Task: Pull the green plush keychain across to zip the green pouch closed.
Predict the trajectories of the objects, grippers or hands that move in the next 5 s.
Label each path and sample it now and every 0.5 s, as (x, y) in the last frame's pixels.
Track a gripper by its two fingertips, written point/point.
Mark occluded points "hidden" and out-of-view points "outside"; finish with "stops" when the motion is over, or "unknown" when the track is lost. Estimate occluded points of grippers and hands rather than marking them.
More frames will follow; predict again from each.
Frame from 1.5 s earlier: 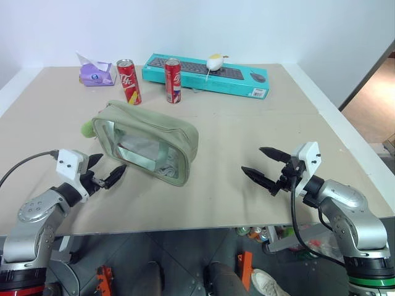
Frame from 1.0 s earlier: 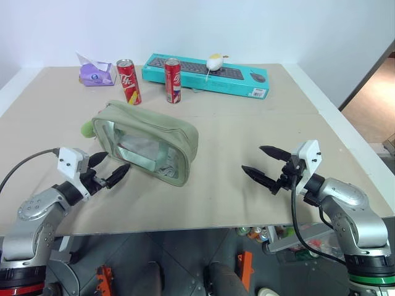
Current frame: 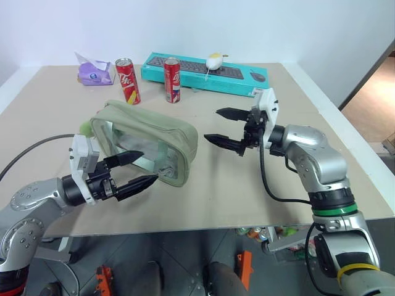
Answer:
green pouch with clear window: (146, 142) (146, 142) (145, 142) (147, 141) (172, 133) (174, 134) (172, 134) (172, 134) (173, 134) (179, 135) (188, 135)
green plush keychain: (90, 129) (89, 128) (89, 128) (91, 126) (116, 123) (118, 125) (117, 125) (117, 125) (117, 125) (121, 126) (126, 128)
left gripper: (144, 153)/(159, 176) (148, 151)/(163, 173) (151, 148)/(167, 170) (154, 146)/(170, 168) (156, 146)/(172, 167) (155, 145)/(172, 166) (159, 148)/(175, 170) (159, 148)/(174, 170) (159, 147)/(174, 169) (149, 141)/(166, 161) (133, 131)/(152, 147)
right gripper: (215, 112)/(204, 136) (207, 117)/(197, 134) (198, 122)/(190, 133) (194, 126)/(187, 133) (218, 111)/(213, 117) (223, 93)/(217, 113) (230, 100)/(216, 128) (220, 114)/(208, 132) (214, 128)/(206, 135) (222, 130)/(214, 135) (236, 126)/(227, 132)

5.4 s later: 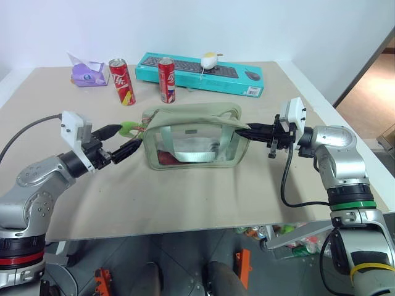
green plush keychain: (129, 129) (132, 134) (136, 140) (136, 123) (153, 90) (180, 108) (176, 108) (150, 115) (144, 119) (144, 121) (145, 124)
left gripper: (122, 126)/(143, 139) (125, 131)/(144, 144) (127, 137)/(146, 150) (137, 125)/(139, 128) (151, 89)/(154, 92) (177, 106)/(180, 110) (165, 108)/(173, 127) (149, 121)/(159, 142) (142, 120)/(155, 138) (138, 120)/(153, 133) (136, 121)/(152, 129)

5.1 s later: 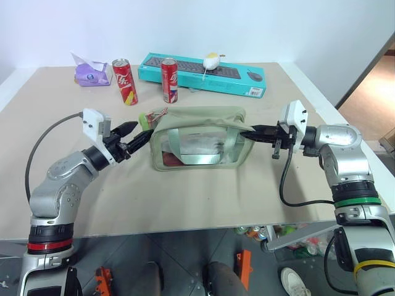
green plush keychain: (146, 124) (151, 113) (178, 77) (197, 110) (190, 110) (188, 110) (188, 110) (188, 110) (187, 109) stops
left gripper: (138, 122)/(154, 129) (150, 117)/(153, 120) (169, 85)/(172, 91) (185, 112)/(188, 121) (172, 104)/(175, 125) (143, 113)/(153, 129) (153, 125)/(167, 136) (157, 126)/(166, 133) (160, 126)/(165, 130) (164, 128)/(168, 131) (165, 128)/(169, 130)
right gripper: (248, 126)/(239, 133) (248, 126)/(240, 133) (250, 126)/(241, 133) (249, 126)/(241, 133) (249, 126)/(241, 133) (248, 126)/(239, 133) (248, 126)/(239, 133) (244, 108)/(235, 127) (241, 90)/(232, 122) (198, 81)/(190, 114) (187, 102)/(185, 112)

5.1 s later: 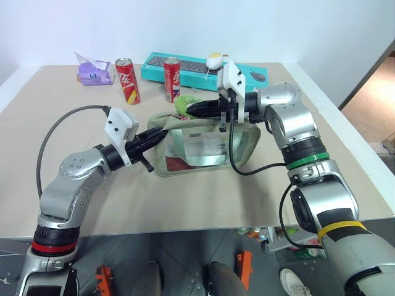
green pouch with clear window: (203, 142) (203, 142) (203, 142) (203, 143) (205, 141) (211, 135) (213, 132) (213, 132) (215, 132) (214, 131) (210, 132)
green plush keychain: (189, 106) (192, 106) (194, 108) (193, 109) (194, 103) (205, 89) (216, 94) (221, 91) (225, 85) (236, 79) (260, 90)
left gripper: (165, 128)/(169, 130) (165, 127)/(170, 130) (166, 127)/(170, 130) (166, 127)/(170, 129) (167, 126)/(172, 128) (171, 121)/(175, 123) (172, 119)/(176, 122) (172, 120)/(176, 122) (174, 121)/(179, 123) (175, 120)/(179, 122) (168, 120)/(172, 122)
right gripper: (187, 108)/(186, 112) (189, 103)/(188, 115) (188, 99)/(185, 120) (189, 102)/(185, 120) (196, 100)/(191, 108) (207, 88)/(202, 96) (217, 92)/(213, 100) (221, 90)/(217, 98) (224, 84)/(221, 92) (236, 78)/(233, 86) (260, 89)/(255, 95)

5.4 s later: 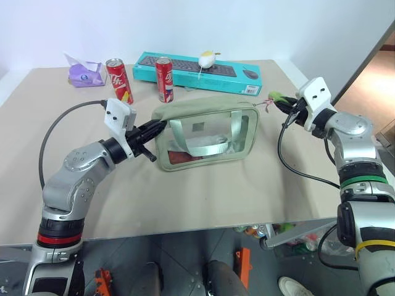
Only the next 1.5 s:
green plush keychain: (279, 99) (271, 127) (261, 144) (259, 150)
right gripper: (279, 97)/(273, 102) (270, 124)/(265, 128) (259, 140)/(256, 144) (258, 147)/(254, 151)

